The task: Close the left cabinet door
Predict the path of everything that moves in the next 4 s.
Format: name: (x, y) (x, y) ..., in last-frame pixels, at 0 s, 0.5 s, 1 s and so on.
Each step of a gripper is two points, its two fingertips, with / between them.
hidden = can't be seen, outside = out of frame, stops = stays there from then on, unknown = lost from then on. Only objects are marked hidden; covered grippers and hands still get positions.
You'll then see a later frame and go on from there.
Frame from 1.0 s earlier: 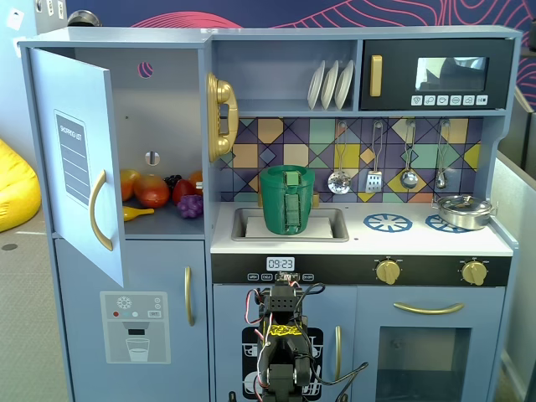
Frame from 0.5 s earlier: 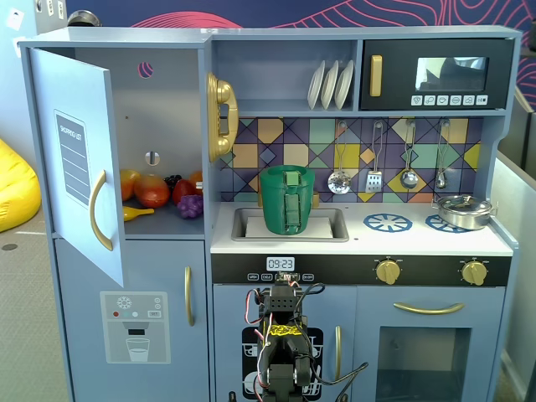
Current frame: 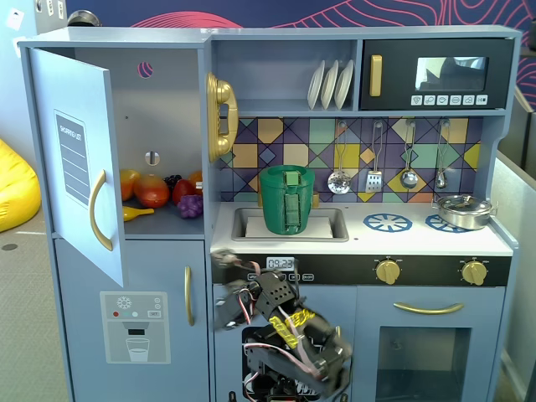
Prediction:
blue cabinet door with shopping list: (80, 158) (80, 158) (80, 158) (89, 156) (110, 149) (118, 143) stops
black robot gripper: (214, 321)/(216, 309) (88, 341)/(89, 328) (51, 304)/(54, 292) (56, 280)/(61, 268) (105, 243)/(113, 234) (141, 237)/(151, 230) (214, 281)/(220, 273) (271, 319)/(272, 310) (284, 324)/(284, 316)

